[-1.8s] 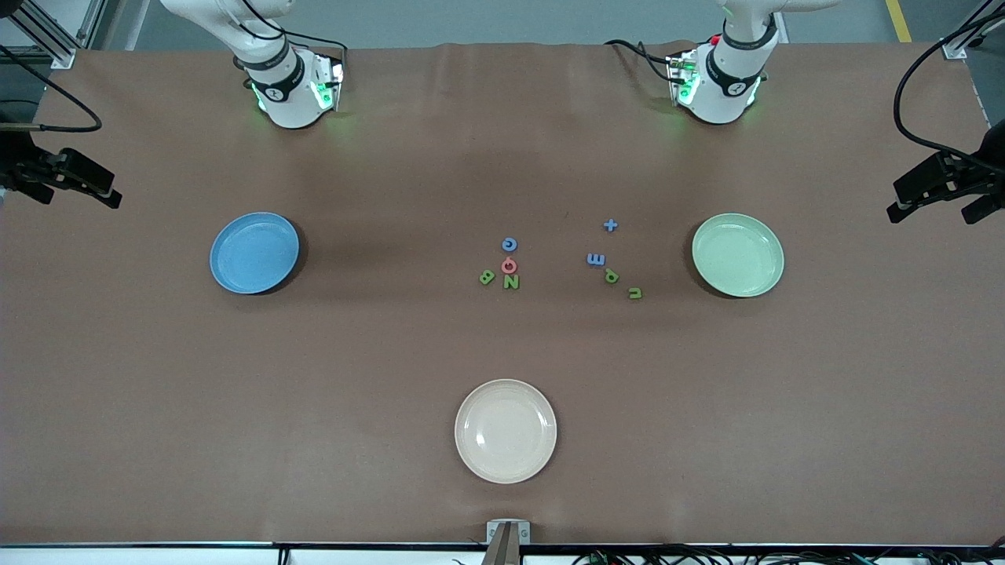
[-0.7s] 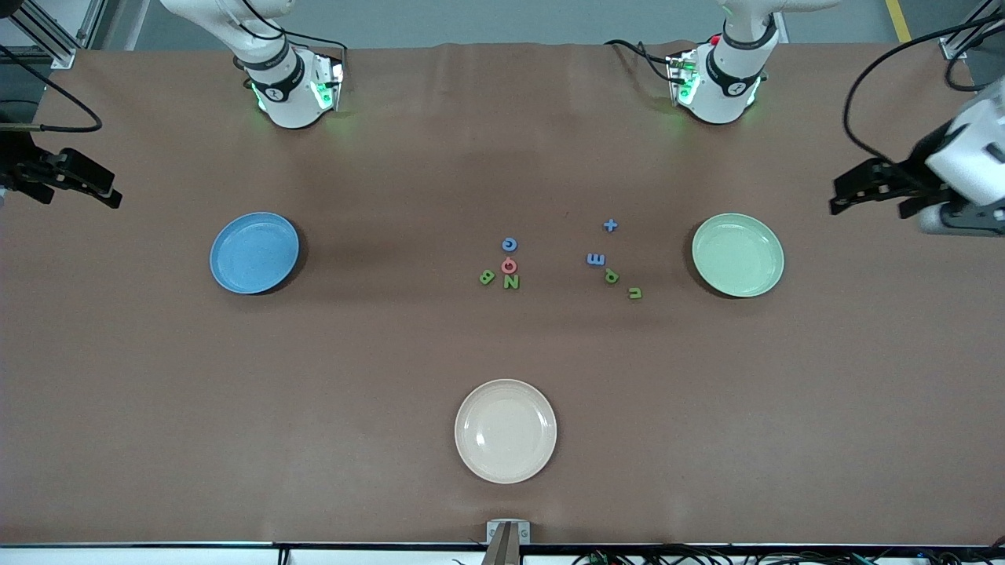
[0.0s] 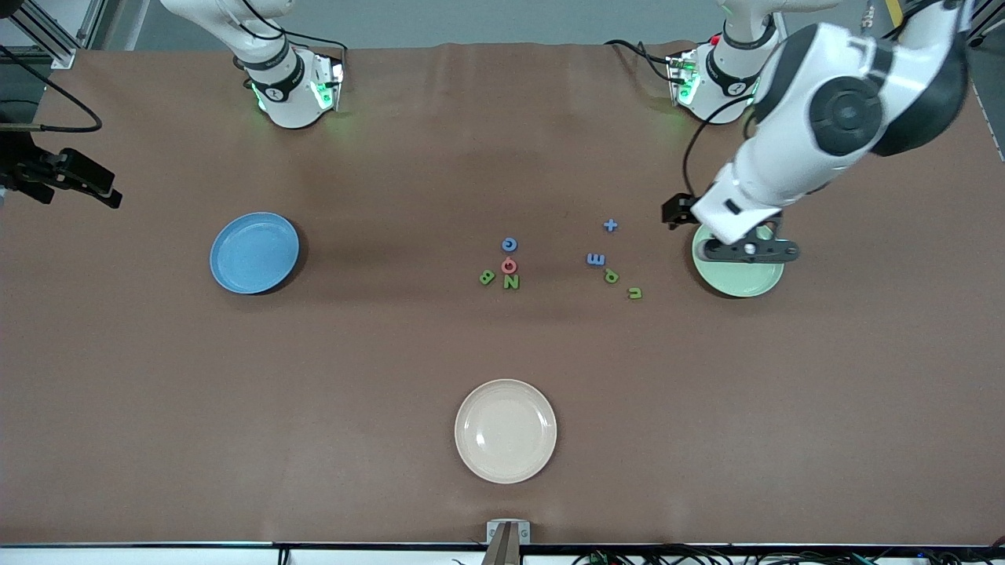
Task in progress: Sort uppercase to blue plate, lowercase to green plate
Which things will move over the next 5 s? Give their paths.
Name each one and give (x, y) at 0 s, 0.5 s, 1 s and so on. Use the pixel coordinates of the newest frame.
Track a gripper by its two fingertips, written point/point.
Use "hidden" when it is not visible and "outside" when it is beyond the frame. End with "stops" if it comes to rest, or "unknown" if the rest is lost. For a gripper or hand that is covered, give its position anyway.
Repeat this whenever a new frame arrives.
robot's left gripper: (672, 225)/(726, 226) (618, 227)/(665, 227) (596, 226)/(638, 225) (586, 222)/(624, 222) (585, 230)/(620, 228) (589, 230)/(622, 228) (594, 227)/(620, 226) (596, 227)/(615, 226) (599, 229)/(612, 228) (618, 240)/(632, 238) (664, 248)/(678, 247)
robot's right gripper: (55, 198)/(117, 203) (51, 198)/(114, 203) (47, 216)/(107, 223) (60, 251)/(117, 259) (94, 271)/(148, 277) (121, 278)/(167, 282) (155, 278)/(194, 279) (179, 265)/(214, 264) (188, 261)/(222, 261) (206, 261)/(238, 261) (278, 249)/(310, 256)

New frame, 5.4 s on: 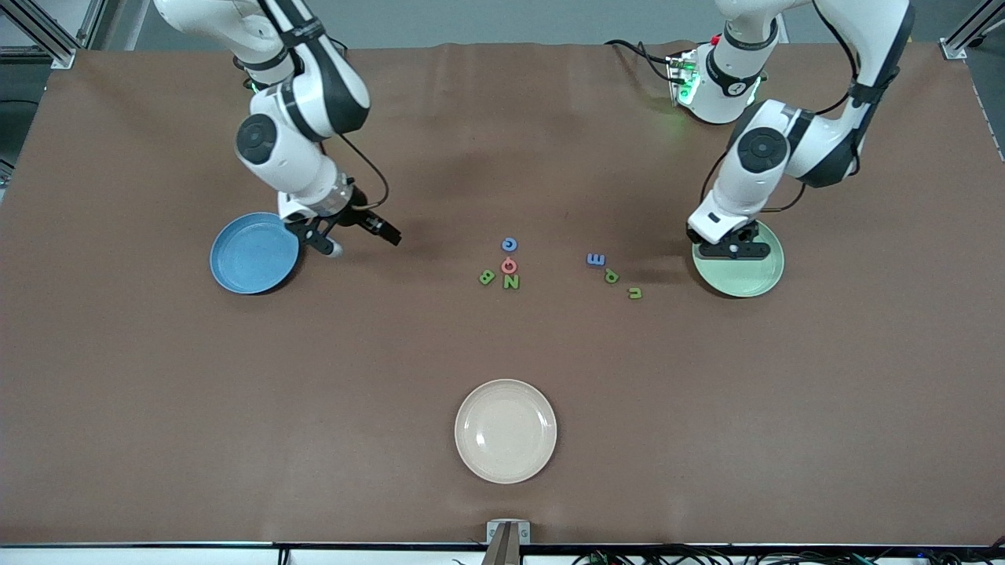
robot's left gripper: (703, 248)/(718, 249) (736, 244)/(751, 245) (733, 242)/(752, 243) (719, 246)/(761, 249) (691, 242)/(735, 242) (622, 232)/(665, 229) (585, 244)/(626, 239) (580, 252)/(617, 248) (579, 257)/(609, 254) (582, 262)/(606, 260) (585, 263)/(602, 261)
robot's right gripper: (366, 224)/(395, 241) (413, 224)/(439, 247) (449, 244)/(474, 271) (469, 264)/(492, 290) (470, 265)/(492, 290) (473, 263)/(493, 285) (478, 268)/(493, 283) (467, 265)/(475, 273) (380, 252)/(390, 259) (275, 255)/(287, 259) (249, 255)/(267, 259)

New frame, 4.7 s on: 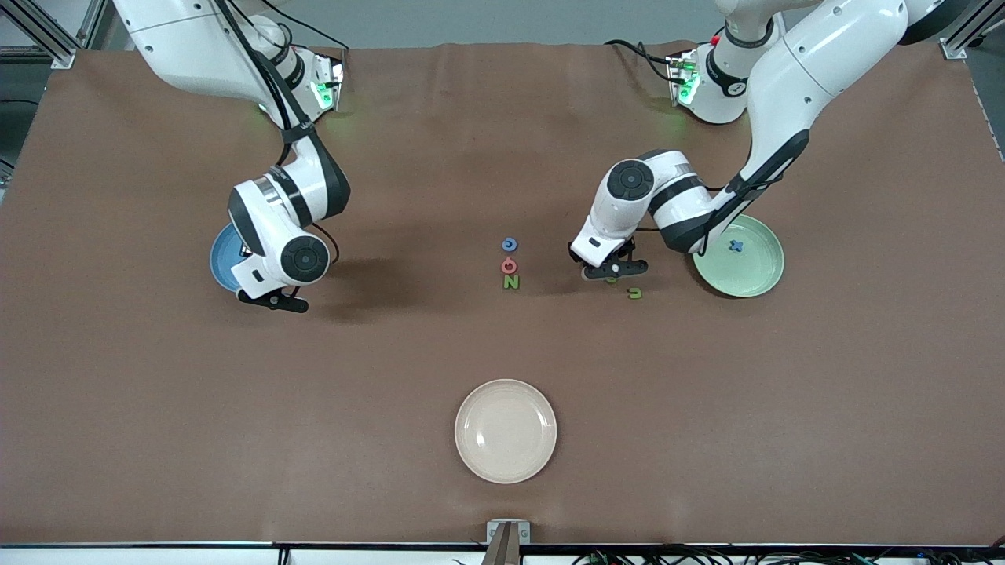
robot's left gripper: (584, 263)/(603, 261) (587, 267)/(603, 264) (603, 267)/(621, 264) (658, 256)/(677, 253) (698, 245)/(717, 245) (716, 240)/(734, 240) (720, 241)/(738, 241) (716, 235)/(734, 235) (710, 236)/(744, 237) (680, 251)/(716, 251) (617, 261)/(653, 255)
robot's right gripper: (262, 255)/(275, 258) (244, 255)/(275, 261) (287, 251)/(328, 267) (384, 247)/(424, 262) (454, 260)/(496, 268) (479, 273)/(518, 278) (484, 272)/(522, 275) (485, 278)/(522, 279) (489, 281)/(521, 282) (493, 283)/(522, 283) (500, 286)/(514, 287)

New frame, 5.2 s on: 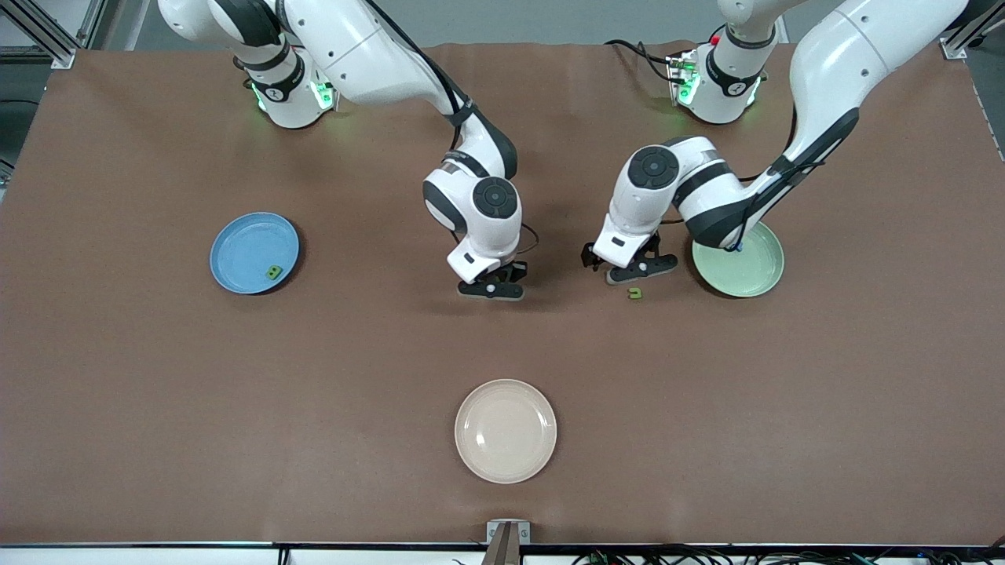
robot's left gripper: (596, 267)/(634, 258) (595, 277)/(632, 266) (594, 279)/(623, 270) (599, 283)/(622, 277) (603, 282)/(615, 278) (605, 284)/(617, 280) (633, 276)/(646, 272) (697, 258)/(710, 256) (747, 257)/(760, 257) (754, 260)/(767, 261) (744, 260)/(778, 261)
robot's right gripper: (485, 283)/(499, 284) (388, 274)/(404, 273) (298, 259)/(314, 257) (211, 261)/(227, 259) (198, 252)/(236, 249) (211, 226)/(255, 241) (230, 220)/(269, 242) (328, 221)/(372, 233) (425, 239)/(466, 241) (473, 238)/(511, 236) (482, 257)/(513, 255)

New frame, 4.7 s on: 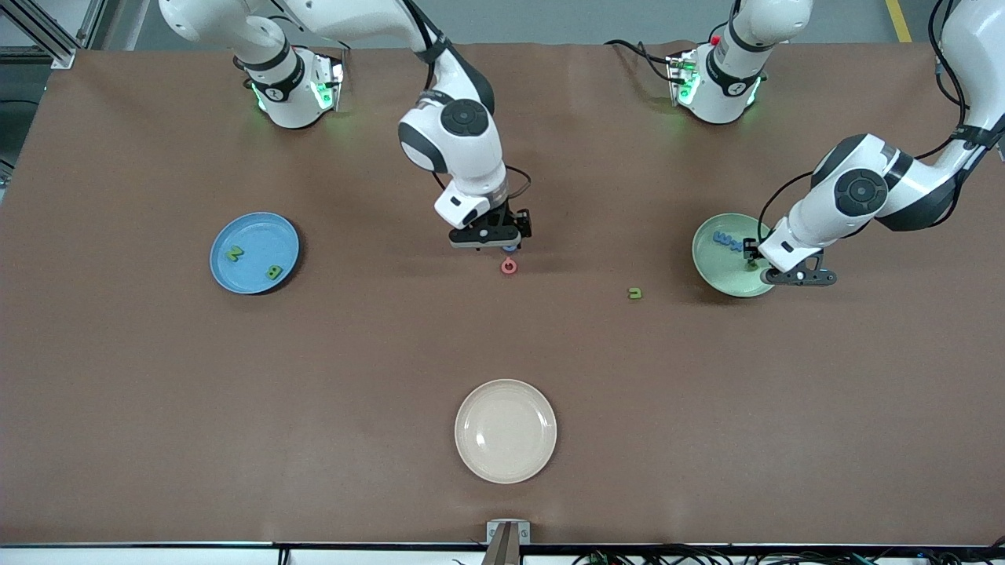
robot's left gripper: (752, 260)/(770, 261) (733, 261)/(775, 262) (672, 268)/(714, 265) (619, 279)/(659, 273) (619, 290)/(652, 285) (619, 295)/(648, 290) (620, 298)/(644, 294) (627, 300)/(638, 298) (638, 299)/(649, 297) (688, 278)/(700, 277) (715, 269)/(726, 269)
robot's right gripper: (479, 248)/(517, 246) (482, 260)/(513, 258) (487, 265)/(518, 265) (488, 266)/(518, 266) (489, 271)/(518, 272) (492, 271)/(517, 272) (496, 266)/(522, 267) (499, 268)/(519, 268) (492, 271)/(507, 272) (414, 264)/(429, 266) (331, 253)/(348, 252)

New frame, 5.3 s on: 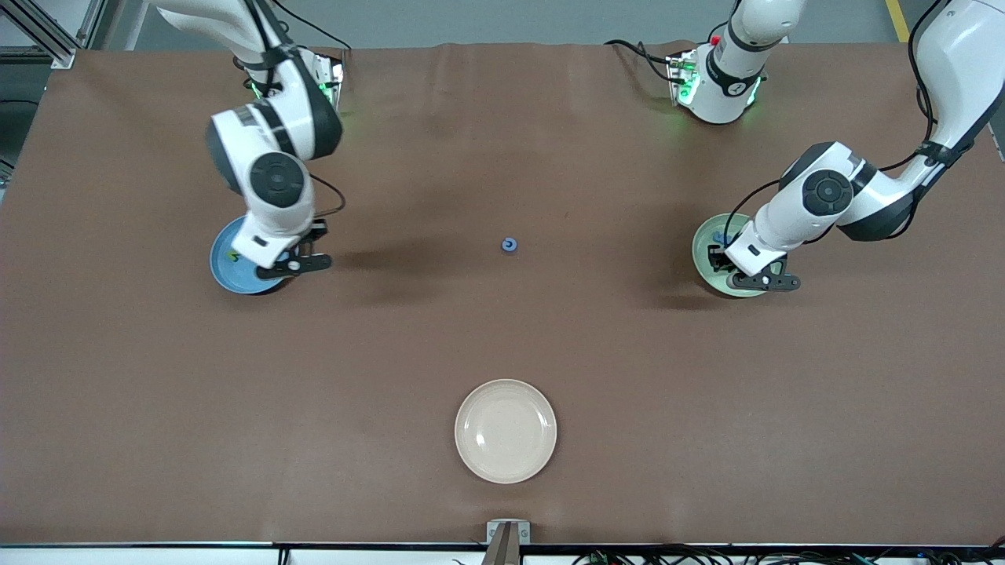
robot's left gripper: (716, 269)/(728, 269) (718, 268)/(732, 269) (711, 269)/(751, 273) (714, 273)/(754, 276) (710, 271)/(749, 276) (725, 258)/(766, 267) (760, 255)/(805, 261) (832, 245)/(887, 249) (874, 220)/(936, 223) (883, 215)/(948, 219) (869, 221)/(934, 225)
robot's right gripper: (280, 246)/(298, 243) (217, 239)/(237, 237) (204, 237)/(252, 233) (227, 227)/(273, 229) (266, 202)/(307, 222) (259, 198)/(290, 233) (303, 201)/(328, 240) (401, 212)/(416, 251) (454, 224)/(463, 261) (485, 226)/(492, 263) (500, 225)/(508, 260)

